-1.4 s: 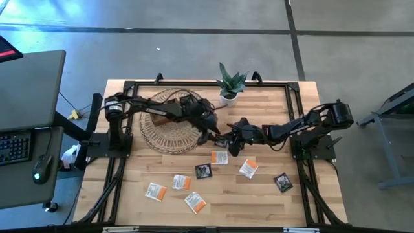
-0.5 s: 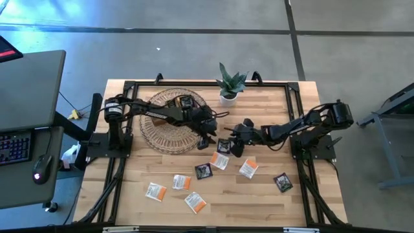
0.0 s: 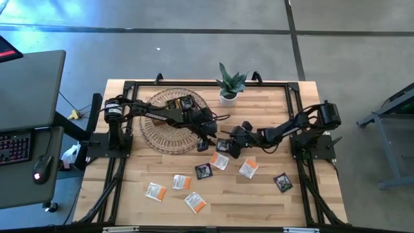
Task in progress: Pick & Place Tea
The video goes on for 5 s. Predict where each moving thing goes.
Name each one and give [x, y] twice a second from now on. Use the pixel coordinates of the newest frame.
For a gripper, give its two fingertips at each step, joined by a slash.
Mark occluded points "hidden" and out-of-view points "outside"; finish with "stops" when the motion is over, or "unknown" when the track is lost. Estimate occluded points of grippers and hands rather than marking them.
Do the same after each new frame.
dark tea packet: [223, 145] [221, 143] [219, 142] [219, 142] [219, 142] [219, 141] [216, 138] [202, 119] [192, 111] [190, 109] [190, 108]
robot's left gripper: [216, 138]/[216, 145] [216, 136]/[215, 143] [213, 135]/[213, 142] [216, 133]/[217, 140] [218, 133]/[219, 140] [217, 135]/[217, 136] [216, 133]/[216, 133] [201, 104]/[201, 104] [184, 96]/[184, 96] stops

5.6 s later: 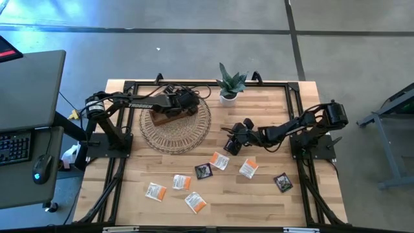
dark tea packet: [203, 171] [203, 171] [203, 171] [203, 170] [201, 166] [199, 162] [197, 159] [197, 159] [196, 150] [192, 129] [188, 108]
robot's left gripper: [183, 92]/[186, 96] [178, 92]/[181, 97] [177, 113]/[179, 117] [180, 135]/[180, 139] [180, 151]/[180, 154] [187, 155]/[188, 159] [190, 154]/[192, 157] [196, 157]/[196, 159] [197, 158]/[197, 158] [186, 107]/[186, 107] [180, 99]/[180, 99]
robot's right gripper: [227, 136]/[229, 133] [222, 139]/[223, 136] [212, 145]/[213, 142] [198, 170]/[198, 166] [208, 175]/[208, 175] [203, 165]/[203, 165] [203, 162]/[203, 162] [203, 162]/[203, 162] [203, 165]/[203, 165] [215, 155]/[215, 154] [220, 156]/[220, 156]

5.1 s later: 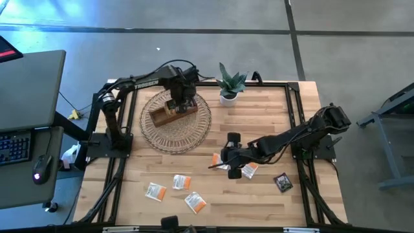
robot's left gripper: [181, 101]/[181, 101] [180, 101]/[181, 101] [184, 96]/[185, 100] [183, 97]/[184, 101] [181, 100]/[182, 104] [177, 111]/[178, 115] stops
robot's right gripper: [221, 156]/[221, 156] [222, 155]/[222, 155] [222, 155]/[222, 155] [222, 155]/[222, 154] [220, 142]/[220, 141] [212, 142]/[212, 141] [224, 147]/[227, 144] [237, 150]/[241, 148] [236, 145]/[240, 145] [232, 135]/[235, 134] [232, 138]/[235, 136]

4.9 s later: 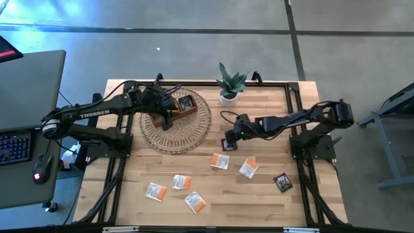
dark tea packet: [229, 144] [228, 144] [228, 144] [225, 145] [223, 146] [221, 147] [221, 147] [220, 147] [219, 150] stops
robot's left gripper: [178, 109]/[179, 113] [178, 109]/[179, 113] [178, 109]/[179, 113] [178, 109]/[179, 113] [180, 116]/[180, 120] [198, 125]/[197, 130] [214, 135]/[213, 142] [221, 137]/[219, 143] [219, 142]/[218, 147] [219, 138]/[218, 143] [219, 139]/[218, 147]
robot's right gripper: [231, 135]/[234, 134] [233, 143]/[237, 142] [233, 141]/[235, 140] [231, 141]/[231, 141] [227, 141]/[227, 141] [226, 141]/[226, 141] [225, 141]/[225, 141] [223, 141]/[223, 141] [223, 141]/[223, 141] [222, 151]/[222, 151] [221, 155]/[221, 155]

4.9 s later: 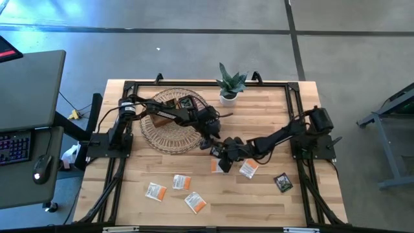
dark tea packet: [217, 151] [218, 149] [218, 147] [217, 143] [212, 129] [197, 101] [188, 100] stops
robot's left gripper: [219, 138]/[218, 146] [215, 142]/[215, 149] [216, 145]/[216, 150] [219, 145]/[219, 146] [214, 129]/[214, 130] [193, 99]/[193, 99] [184, 100]/[184, 100] [186, 103]/[187, 104] [181, 98]/[184, 102] stops
robot's right gripper: [221, 156]/[221, 156] [223, 155]/[223, 155] [222, 151]/[222, 151] [220, 150]/[220, 150] [219, 136]/[219, 136] [225, 131]/[225, 131] [225, 130]/[225, 130] [226, 129]/[226, 129] [224, 133]/[224, 133] [221, 131]/[221, 131] [217, 144]/[218, 138]

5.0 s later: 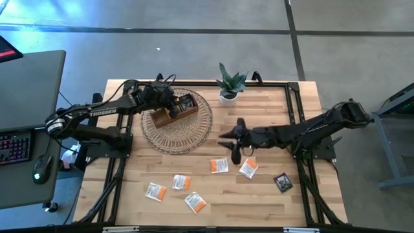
dark tea packet: [283, 183] [283, 183] [283, 183] [283, 182] hidden hidden hidden [217, 138] [217, 140] [219, 144] [220, 147]
robot's left gripper: [178, 97]/[181, 101] [178, 97]/[181, 101] [179, 99]/[182, 103] [179, 99]/[182, 103] [179, 99]/[182, 103] [181, 103]/[184, 107] [198, 128]/[199, 132] [210, 128]/[211, 133] [213, 134]/[214, 139] [214, 137]/[215, 141] [216, 140]/[217, 144]
robot's right gripper: [217, 144]/[218, 138] [237, 175]/[239, 170] [277, 190]/[282, 186] [283, 183]/[287, 179] [263, 160]/[263, 154] [219, 141]/[219, 136] [222, 146]/[225, 145] [226, 146]/[229, 145] [226, 140]/[229, 140] [225, 139]/[229, 139] [224, 144]/[227, 143]

